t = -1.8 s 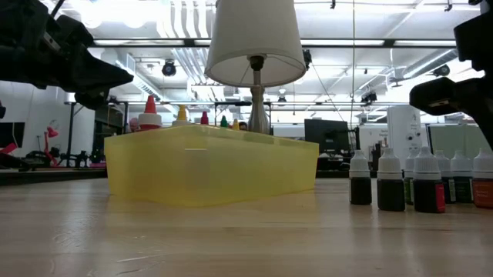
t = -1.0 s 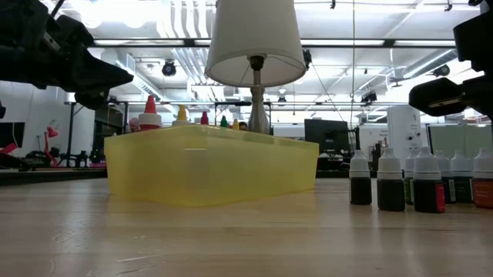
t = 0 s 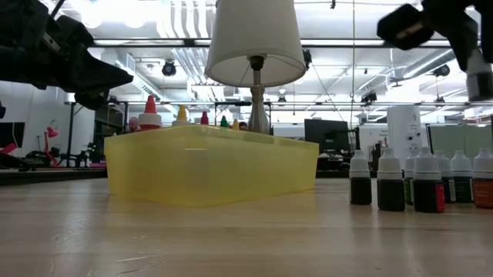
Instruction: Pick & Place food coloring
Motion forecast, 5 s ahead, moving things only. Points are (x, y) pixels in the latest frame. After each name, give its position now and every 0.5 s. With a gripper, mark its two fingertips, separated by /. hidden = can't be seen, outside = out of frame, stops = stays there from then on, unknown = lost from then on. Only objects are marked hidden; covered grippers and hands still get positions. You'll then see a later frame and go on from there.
dark food coloring bottle with white cap: (480, 75) (412, 47) (340, 51) (289, 77) (273, 105) (265, 123) hidden hidden hidden hidden hidden
robot's right gripper: (485, 65)/(475, 68) (427, 22)/(419, 27) (337, 35)/(332, 39) (287, 72)/(286, 74) (277, 96)/(277, 98) (257, 128)/(258, 129) (253, 153)/(254, 153) (267, 166)/(267, 166) (264, 166)/(265, 166) (265, 158)/(267, 159) (261, 113)/(263, 117)

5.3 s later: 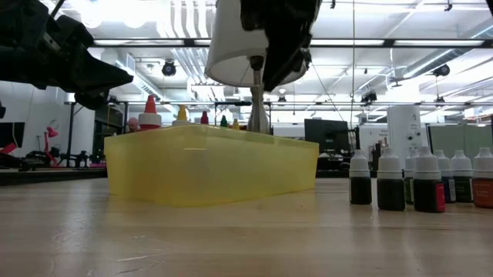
robot's right gripper: (266, 84)/(267, 90) (297, 35)/(289, 45) outside/(316, 1) outside outside/(445, 26) outside outside outside outside outside outside

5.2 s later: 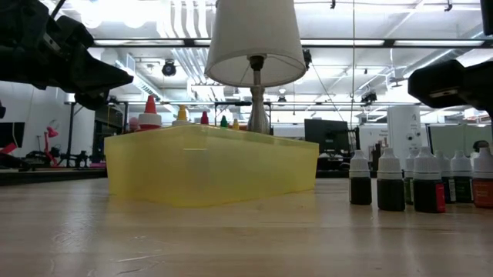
dark food coloring bottle with white cap: hidden hidden hidden (425, 29) (366, 44) (290, 70) (275, 88) (278, 115) (284, 136) hidden hidden
robot's right gripper: outside outside outside (467, 14)/(448, 24) (372, 36)/(363, 44) (289, 67)/(286, 71) (273, 88)/(272, 91) (276, 109)/(276, 111) (288, 142)/(288, 142) (281, 154)/(282, 155) (286, 168)/(287, 168)

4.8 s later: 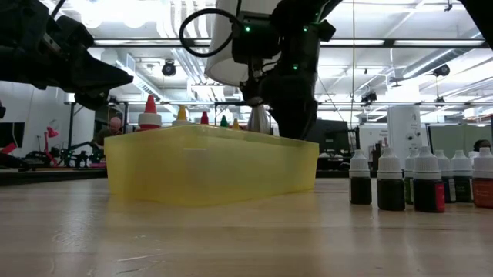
robot's right gripper: (286, 162)/(288, 163) (287, 170)/(288, 170) (286, 170)/(288, 170) (286, 170)/(288, 170) (285, 170)/(289, 170) (284, 166)/(287, 166) (283, 142)/(287, 144) (295, 86)/(295, 95) (331, 53)/(324, 70) (385, 24)/(365, 48) (379, 68)/(356, 81)

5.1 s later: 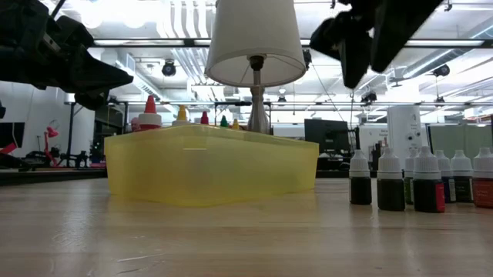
dark food coloring bottle with white cap: (360, 178) (360, 178) (360, 178) (360, 178) (359, 178) (358, 177) (332, 148) (306, 120) (280, 91) (278, 106) (266, 122)
robot's right gripper: (376, 75)/(352, 88) (361, 120)/(339, 126) (356, 148)/(338, 151) (364, 160)/(345, 162) (364, 175)/(345, 175) (365, 176)/(352, 176) (352, 162)/(347, 163) (304, 80)/(300, 84) (283, 90)/(281, 93) (285, 108)/(286, 111) (268, 124)/(270, 126)

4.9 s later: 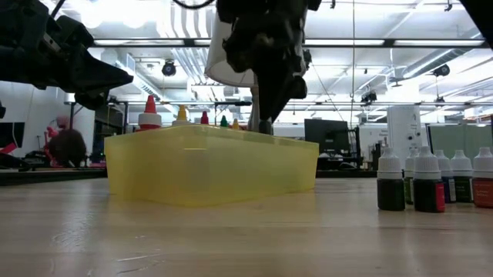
robot's right gripper: (266, 120)/(268, 122) (281, 137)/(284, 138) (284, 145)/(287, 146) (286, 161)/(289, 161) (283, 170)/(287, 170) (282, 170)/(287, 170) (283, 160)/(292, 161) (285, 95)/(291, 102) (327, 51)/(320, 68) (428, 79)/(396, 95) (478, 127)/(436, 136)

